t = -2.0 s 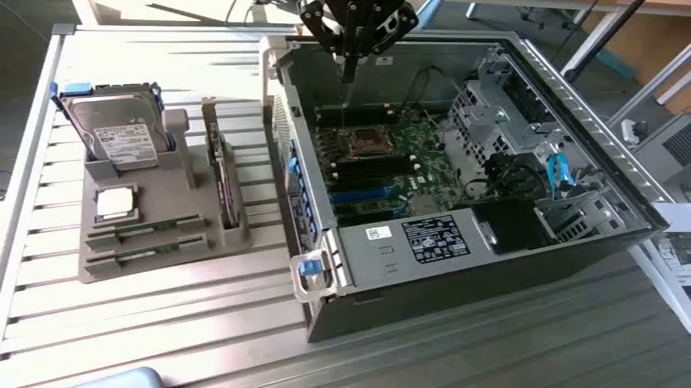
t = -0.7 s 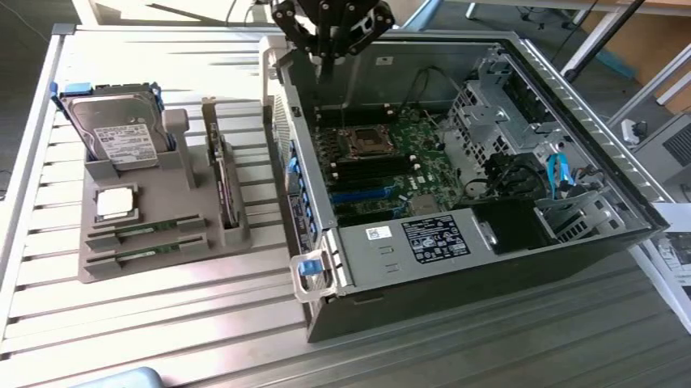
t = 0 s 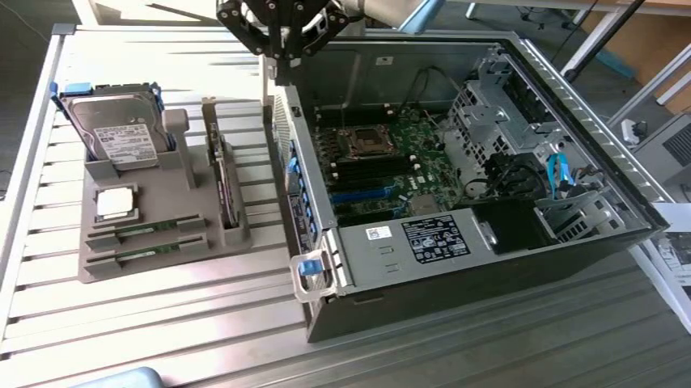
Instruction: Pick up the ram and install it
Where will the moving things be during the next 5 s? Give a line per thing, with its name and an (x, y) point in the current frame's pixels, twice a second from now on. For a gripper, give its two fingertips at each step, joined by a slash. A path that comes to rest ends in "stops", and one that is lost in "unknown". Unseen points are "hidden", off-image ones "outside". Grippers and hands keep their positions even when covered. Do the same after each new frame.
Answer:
gripper: (252, 105)/(252, 105) (228, 106)/(228, 106) (208, 107)/(208, 107) (187, 108)/(187, 108) (168, 110)/(168, 110) (148, 112)/(148, 112) (131, 113)/(131, 113) (121, 114)/(120, 114) (110, 115)/(110, 115) stops

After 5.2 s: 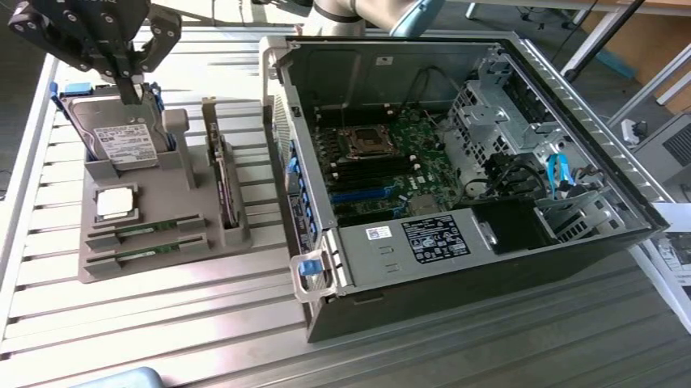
gripper: (108, 119)/(108, 119) (107, 122)/(107, 122) (106, 124)/(106, 124) (105, 128)/(105, 128) (103, 132)/(103, 132) (102, 137)/(101, 137) (100, 142)/(99, 142) (98, 147)/(97, 147) (96, 153)/(95, 153) (93, 159)/(93, 159) (91, 164)/(91, 164)

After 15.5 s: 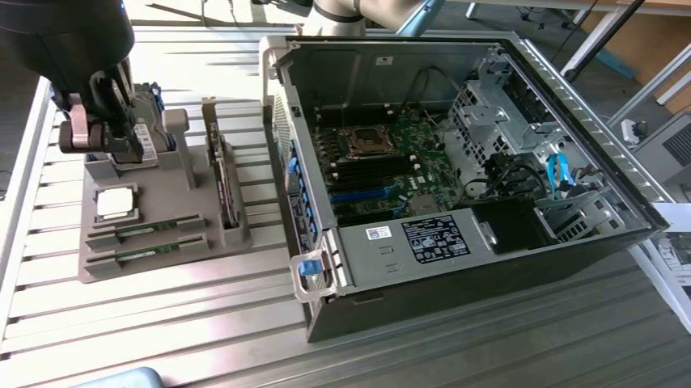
gripper: (89, 174)/(89, 174) (90, 173)/(89, 175) (93, 164)/(85, 183) (94, 165)/(86, 184) (98, 172)/(90, 191) (100, 176)/(93, 195) (102, 181)/(96, 200) (105, 188)/(98, 207) (106, 194)/(99, 212) (107, 200)/(101, 218) (108, 205)/(102, 223)

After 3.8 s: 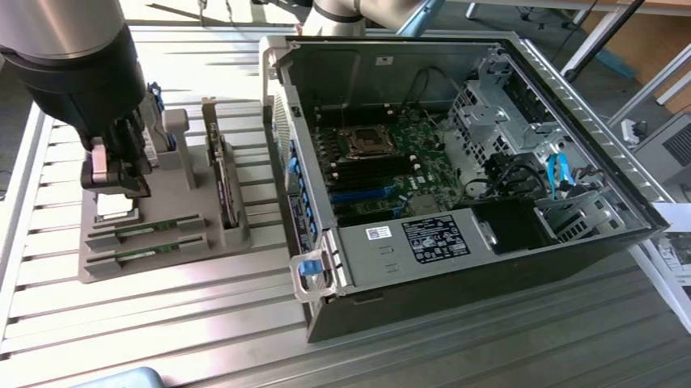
gripper: (105, 191)/(99, 210) (106, 197)/(100, 216) (108, 203)/(102, 221) (110, 208)/(104, 226) (111, 212)/(105, 231) (110, 218)/(105, 236) (110, 226)/(105, 244) (112, 234)/(107, 253) (115, 240)/(110, 258) (118, 244)/(113, 263) (120, 248)/(116, 267)

